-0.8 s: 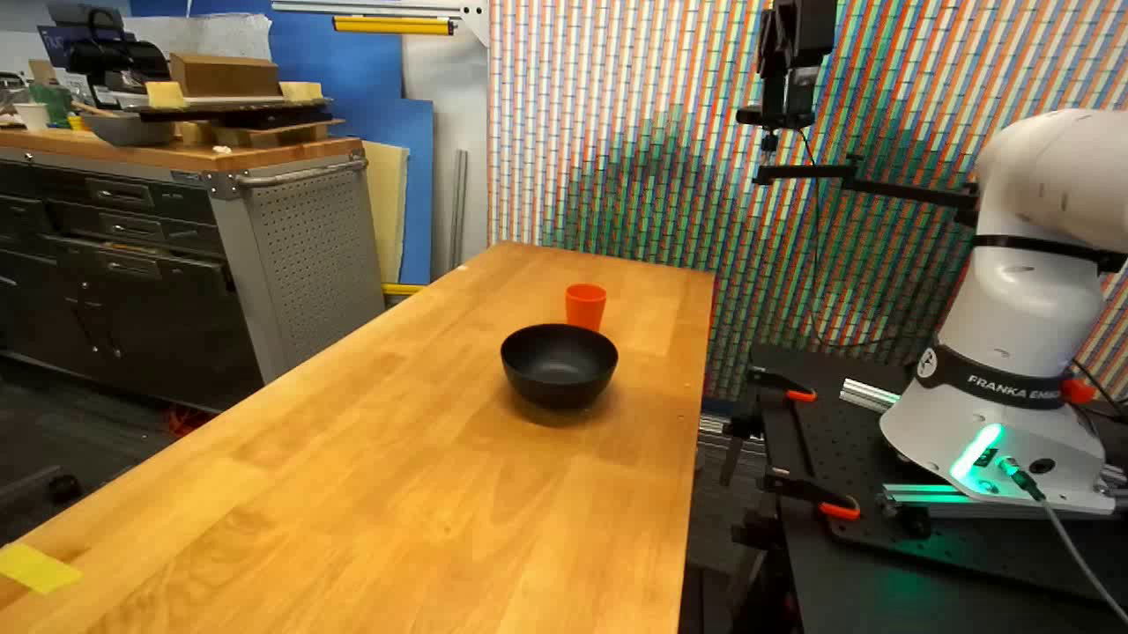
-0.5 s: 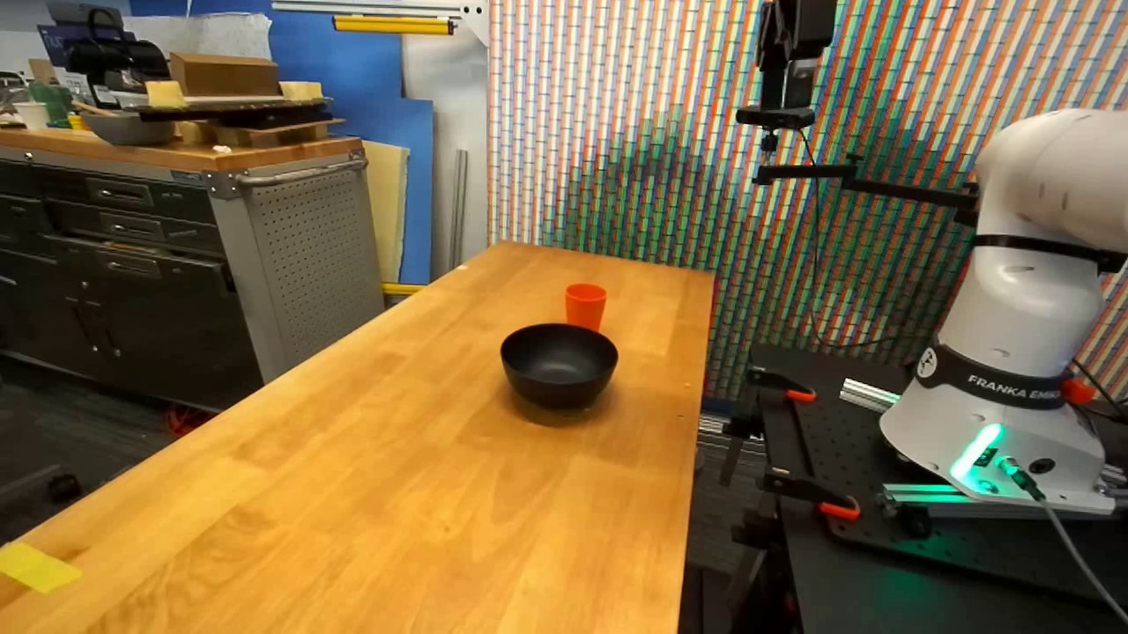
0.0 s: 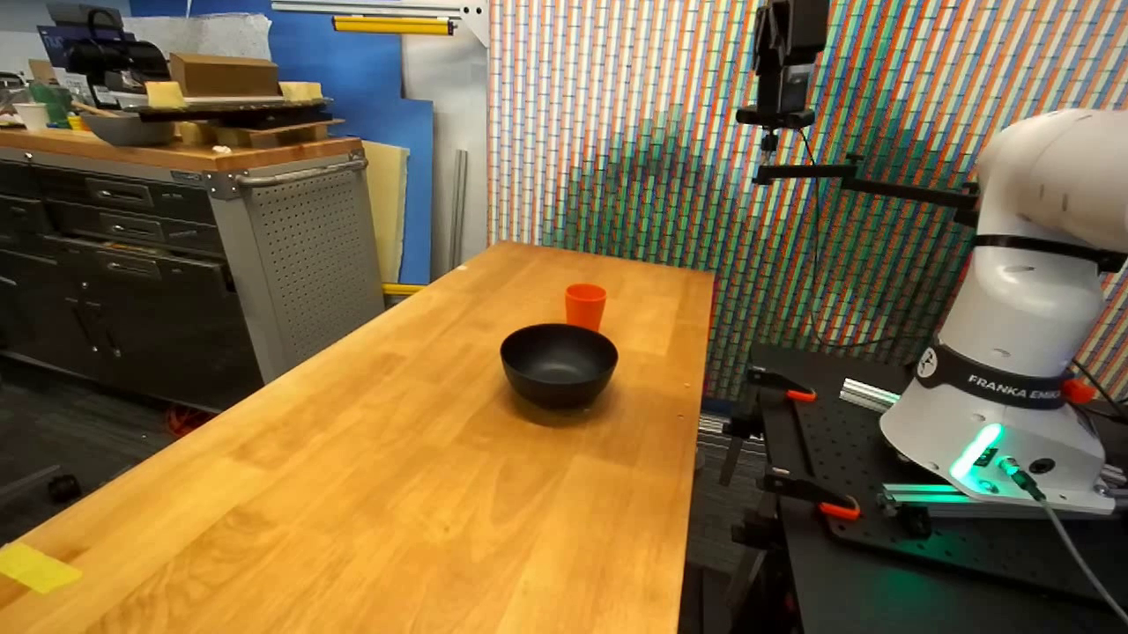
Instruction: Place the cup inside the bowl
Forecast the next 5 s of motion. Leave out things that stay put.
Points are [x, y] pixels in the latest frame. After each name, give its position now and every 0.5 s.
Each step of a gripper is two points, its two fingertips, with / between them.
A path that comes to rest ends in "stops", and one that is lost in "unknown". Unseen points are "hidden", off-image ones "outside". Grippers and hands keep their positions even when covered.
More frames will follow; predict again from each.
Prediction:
gripper: [764, 113]/[785, 115] [642, 142]/[632, 158] [584, 208]/[564, 224] [567, 266]/[541, 279] [565, 288]/[533, 295] [563, 284]/[531, 291] [568, 288]/[535, 294] [588, 296]/[552, 301] [593, 288]/[557, 292] [602, 300]/[567, 303] [591, 315]/[576, 317]

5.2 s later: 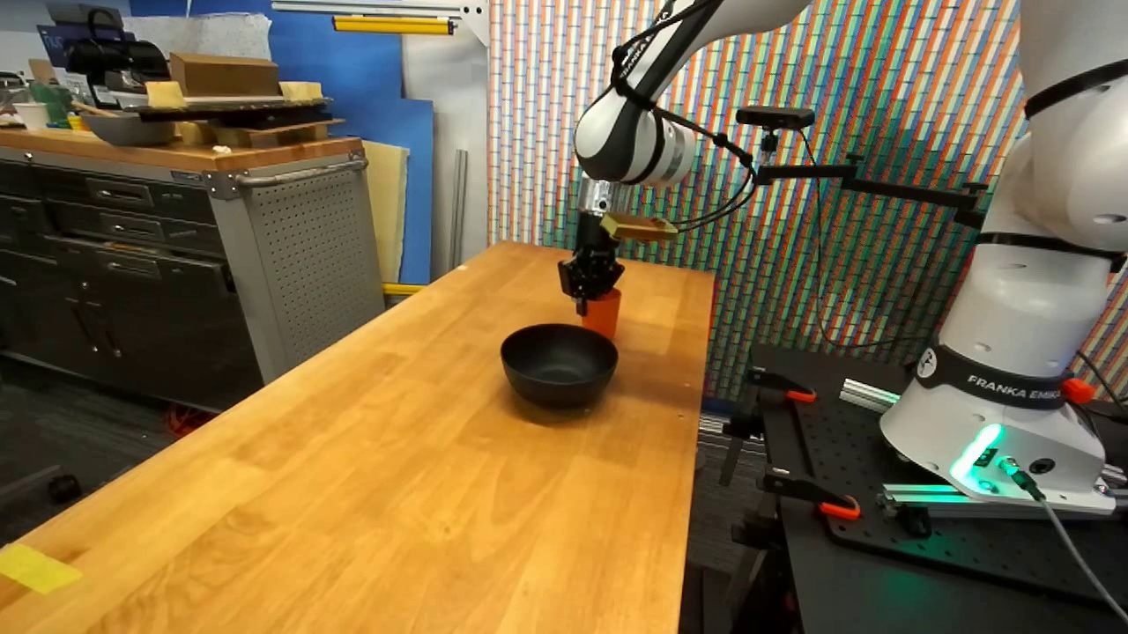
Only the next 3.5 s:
orange plastic cup: [601, 313] [599, 313] [588, 308] [575, 302] [569, 319] [566, 352] stops
gripper: [587, 316]/[581, 317] [586, 313]/[582, 313] [572, 292]/[568, 292] [557, 278]/[553, 279] [555, 322]/[551, 324] [551, 356]/[547, 358] [546, 356]/[531, 364] [543, 300]/[505, 314]

